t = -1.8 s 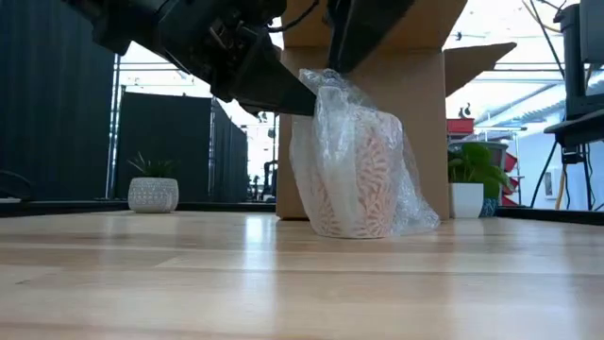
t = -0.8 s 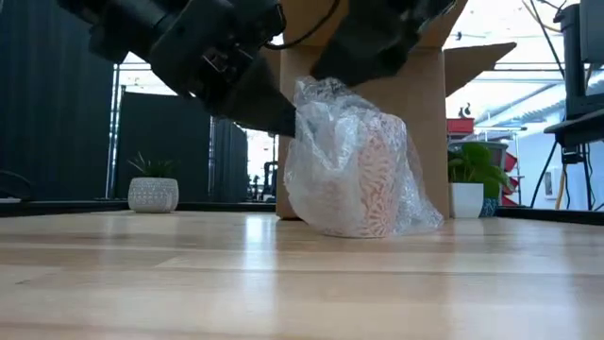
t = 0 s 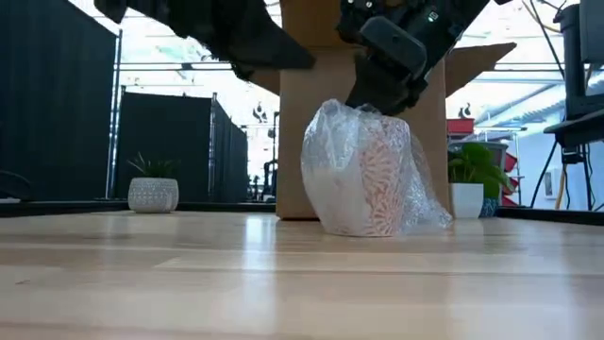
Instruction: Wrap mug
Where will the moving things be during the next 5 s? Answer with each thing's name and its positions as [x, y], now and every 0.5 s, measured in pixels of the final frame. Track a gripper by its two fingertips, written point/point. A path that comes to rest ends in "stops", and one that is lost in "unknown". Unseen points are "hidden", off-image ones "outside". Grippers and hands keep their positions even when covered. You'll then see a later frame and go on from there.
pink patterned mug: [361, 173] [365, 174] [365, 174] [365, 174] [363, 173] [366, 173] [378, 147] [404, 84] [425, 33] hidden hidden
bubble wrap sheet: [364, 172] [368, 172] [367, 173] [373, 174] [363, 169] [367, 171] [383, 149] [417, 88] [444, 40] hidden hidden
left gripper: [314, 62]/[253, 77] [345, 114]/[340, 116] [343, 117]/[338, 119] [343, 119]/[337, 121] [343, 118]/[338, 120] [345, 117]/[339, 119] [345, 117]/[340, 119] outside outside outside [249, 17]/[244, 19]
right gripper: [353, 117]/[344, 110] [361, 120]/[354, 114] [374, 83]/[368, 79] [360, 148]/[345, 106] [388, 128]/[369, 106] [380, 154]/[354, 113] [375, 169]/[345, 118] outside outside outside outside

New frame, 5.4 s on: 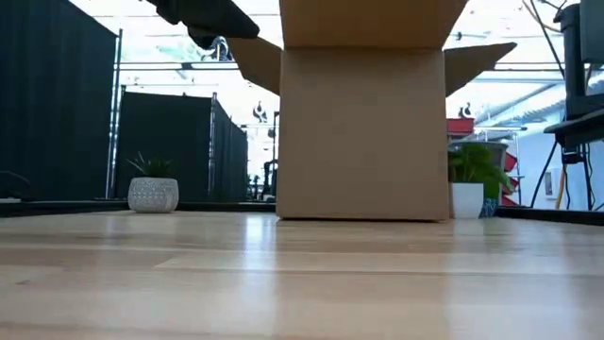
cardboard box: [363, 115] [364, 115] [364, 115] [367, 114] [371, 112] stops
left gripper: [259, 32]/[254, 34] [259, 45]/[254, 47] [259, 59]/[255, 61] [260, 64]/[255, 66] [260, 64]/[255, 66] [259, 63]/[254, 65] [257, 59]/[252, 61] [254, 55]/[249, 57] [252, 52]/[247, 54] outside outside

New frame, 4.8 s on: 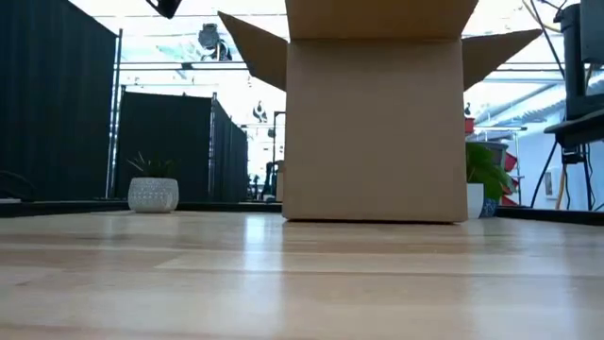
left gripper: outside [175, 1]/[168, 2] [154, 8]/[148, 10] [139, 39]/[133, 41] [129, 57]/[122, 59] [128, 72]/[122, 75] [141, 86]/[136, 88] [160, 94]/[156, 97] stops
right gripper: outside outside [490, 25]/[492, 21] [467, 77]/[469, 73] [465, 89]/[467, 85] stops

